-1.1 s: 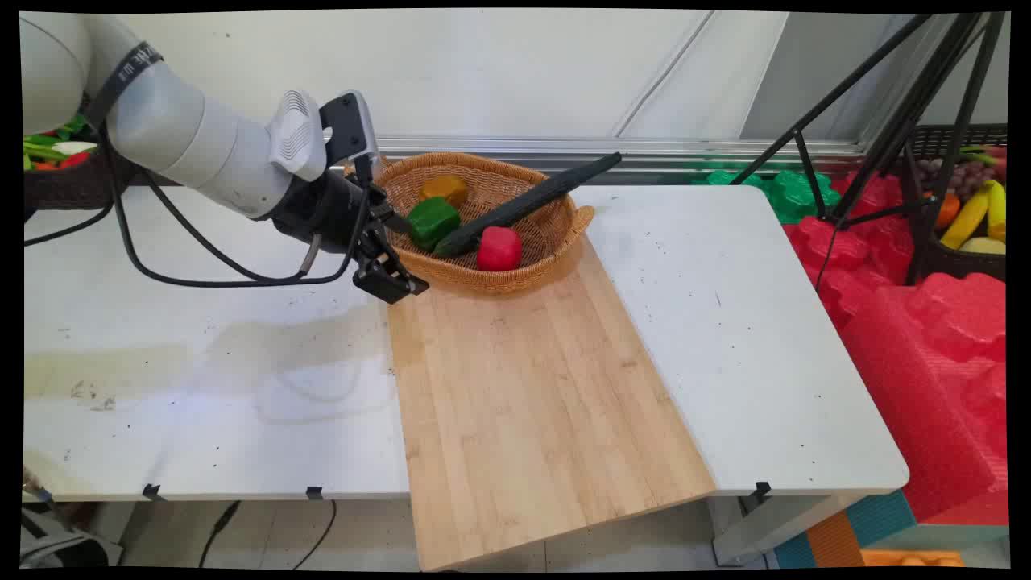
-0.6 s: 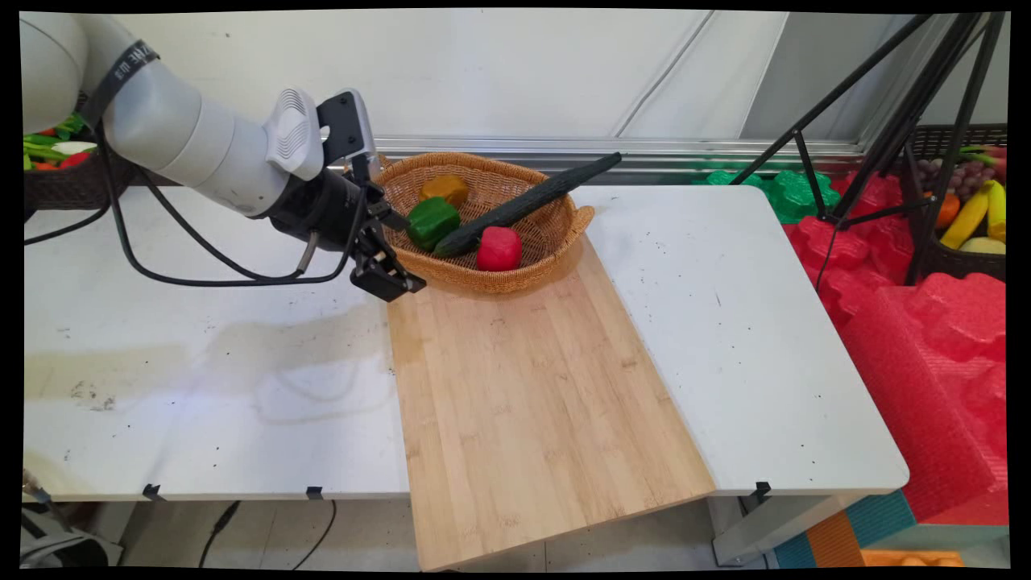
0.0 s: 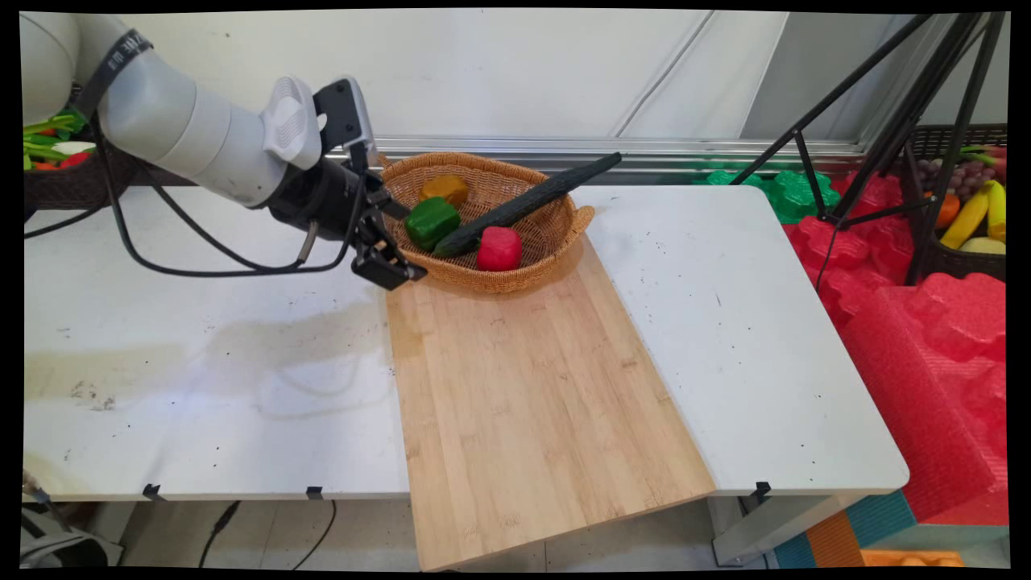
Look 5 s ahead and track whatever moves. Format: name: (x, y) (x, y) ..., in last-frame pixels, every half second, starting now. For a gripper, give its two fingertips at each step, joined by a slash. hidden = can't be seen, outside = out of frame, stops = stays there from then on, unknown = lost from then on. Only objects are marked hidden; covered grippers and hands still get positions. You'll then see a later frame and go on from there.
dark green cucumber: (525, 203) (525, 203) (525, 203) (525, 203) (525, 203) (525, 203) (525, 203) (523, 189) (517, 151) (528, 135) (547, 196)
robot gripper: (422, 274)/(406, 214) (437, 228)/(416, 171) (466, 195)/(441, 148) (495, 185)/(467, 146) (508, 196)/(482, 159) (522, 208)/(496, 173) (528, 216)/(508, 189) (522, 201)/(512, 184) (515, 164)/(506, 148) (526, 151)/(518, 133) (542, 214)/(535, 194)

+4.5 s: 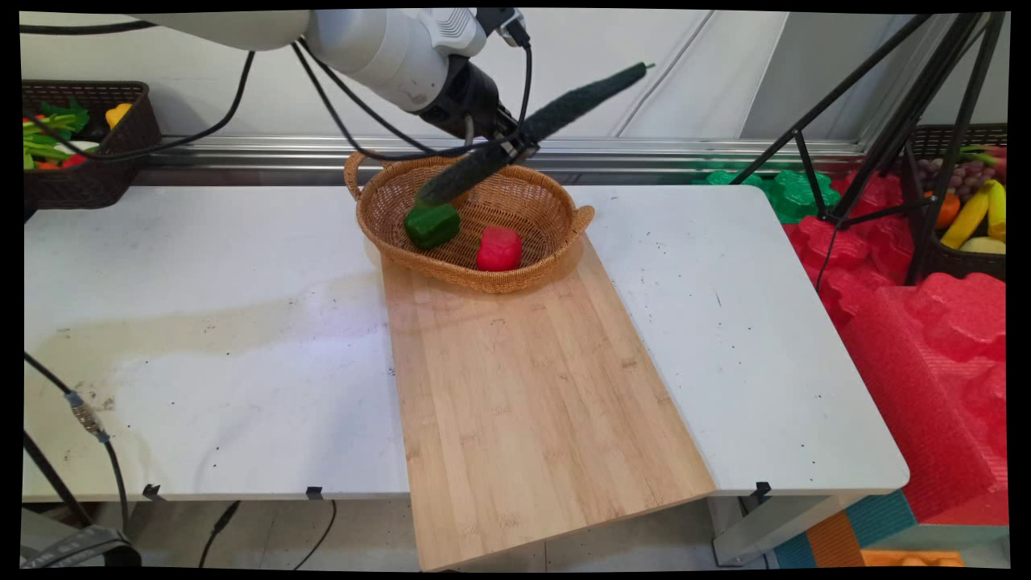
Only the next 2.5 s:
dark green cucumber: (528, 134) (549, 200) (569, 267) (565, 346) (543, 409) (528, 433)
robot gripper: (527, 150)/(519, 132) (543, 219)/(536, 199) (560, 287)/(554, 265) (557, 366)/(551, 342) (536, 429)/(532, 406) (524, 453)/(520, 430)

